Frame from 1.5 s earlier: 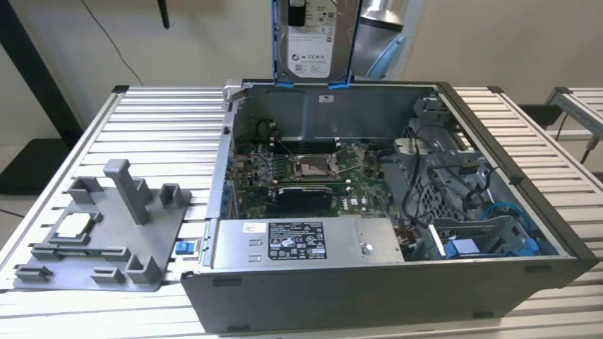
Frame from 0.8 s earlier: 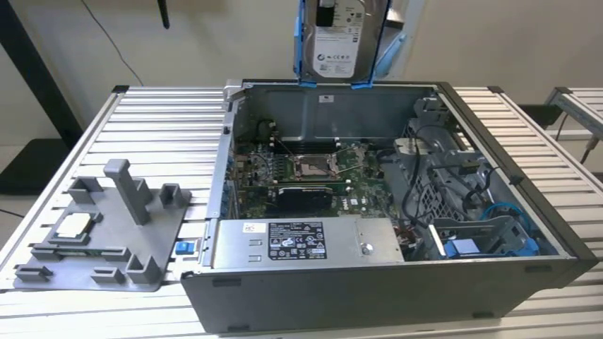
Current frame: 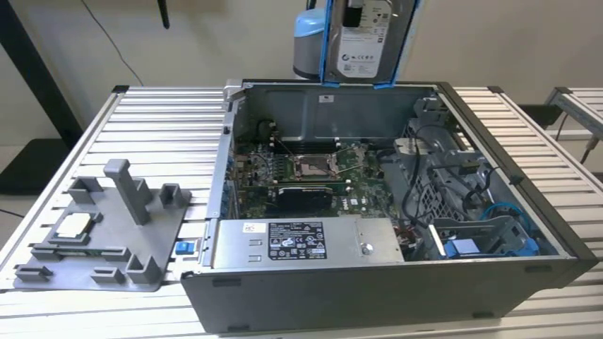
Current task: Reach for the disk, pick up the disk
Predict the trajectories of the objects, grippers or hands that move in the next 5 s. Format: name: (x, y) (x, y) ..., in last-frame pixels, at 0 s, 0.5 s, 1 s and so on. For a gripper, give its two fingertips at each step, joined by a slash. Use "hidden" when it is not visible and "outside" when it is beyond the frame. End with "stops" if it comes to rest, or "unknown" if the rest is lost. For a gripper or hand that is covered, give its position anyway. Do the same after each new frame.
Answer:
hard disk in blue caddy: (367, 34) (382, 34) (396, 34) (411, 34) (424, 34) (437, 34) (447, 35) (451, 35) stops
gripper: (350, 23)/(350, 23) (365, 23)/(365, 23) (379, 23)/(379, 23) (396, 23)/(396, 23) (411, 24)/(411, 24) (423, 24)/(423, 24) (433, 24)/(433, 24) (439, 24)/(439, 24) stops

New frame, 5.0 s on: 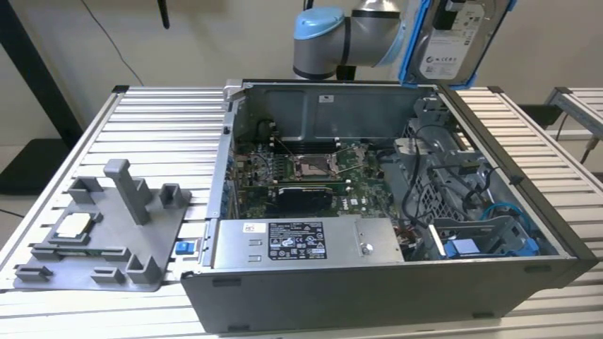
hard disk in blue caddy: (454, 36) (458, 38) (461, 40) (465, 43) (468, 45) (473, 49) (477, 52) (483, 56) (492, 64) (501, 71) (509, 83)
gripper: (441, 25)/(441, 25) (441, 26)/(441, 26) (444, 28)/(444, 28) (448, 32)/(448, 32) (452, 35)/(452, 35) (456, 38)/(456, 38) (458, 41)/(458, 41) (462, 45)/(462, 45) (469, 53)/(469, 53) (477, 62)/(477, 62) (485, 72)/(485, 72)

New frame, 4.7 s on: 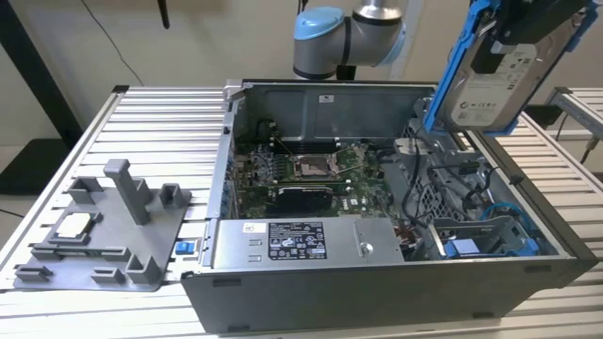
hard disk in blue caddy: (504, 74) (512, 88) (520, 102) (528, 116) (535, 129) (539, 141) (542, 152) (540, 160) (539, 167) (537, 175) (535, 181)
gripper: (480, 66)/(480, 66) (489, 76)/(489, 76) (498, 89)/(498, 89) (508, 108)/(508, 108) (519, 126)/(519, 126) (528, 140)/(528, 140) (527, 148)/(527, 148) (523, 156)/(523, 156) (521, 166)/(521, 166) (521, 177)/(521, 177) (521, 178)/(521, 178)

